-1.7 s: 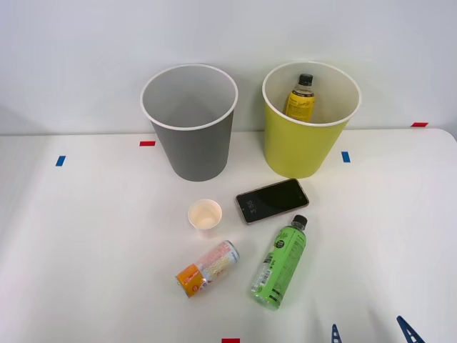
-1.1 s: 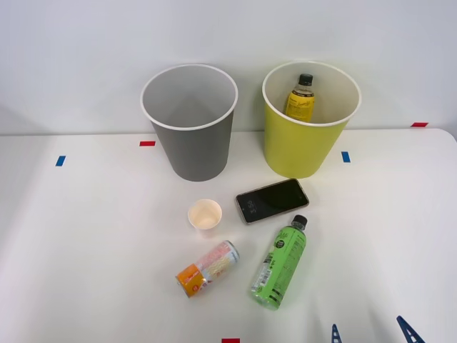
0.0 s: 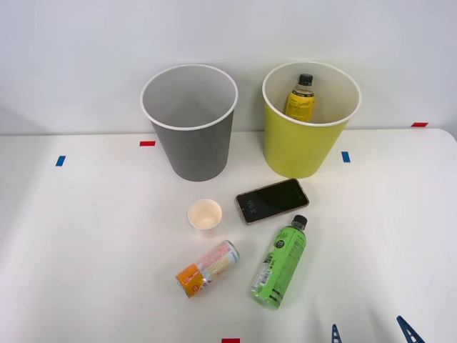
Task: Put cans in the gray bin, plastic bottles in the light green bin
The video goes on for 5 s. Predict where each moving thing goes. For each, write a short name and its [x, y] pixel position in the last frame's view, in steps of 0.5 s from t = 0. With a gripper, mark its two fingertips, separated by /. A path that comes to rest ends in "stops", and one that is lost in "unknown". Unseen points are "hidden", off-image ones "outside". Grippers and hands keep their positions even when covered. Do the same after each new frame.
robot's right gripper: [337, 328]/[398, 321] [337, 328]/[398, 321] [337, 328]/[398, 321] [339, 331]/[399, 322] [343, 296]/[398, 286] [345, 275]/[394, 270] [328, 258]/[372, 273] [297, 241]/[339, 269] [281, 233]/[322, 262] [277, 228]/[316, 259] [274, 231]/[313, 260]

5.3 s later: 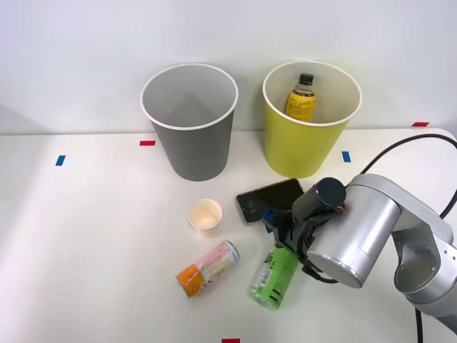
green plastic bottle: [280, 263] [280, 263] [280, 263] [288, 261] [303, 253] [317, 230] [310, 182] [296, 101] [311, 41] [314, 32] [316, 31]
robot's right gripper: [272, 232]/[310, 261] [273, 234]/[311, 262] [271, 235]/[309, 262] [283, 244]/[296, 251] [294, 231]/[301, 232] [309, 214]/[317, 211] [296, 161]/[304, 158] [279, 76]/[288, 73] [308, 0]/outside outside outside

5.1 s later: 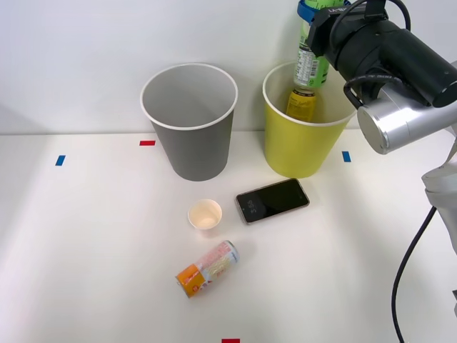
green plastic bottle: [316, 31] [310, 64] [304, 139] [301, 135] stops
robot's right gripper: outside [296, 4]/outside [301, 31]/[342, 20] [338, 91]/[382, 77] [365, 168]/[403, 161] [370, 224]/[404, 228] [368, 234]/[401, 242] [356, 223]/[393, 231] [348, 240]/[391, 241] [344, 314]/[392, 310] [327, 330]/[375, 323]

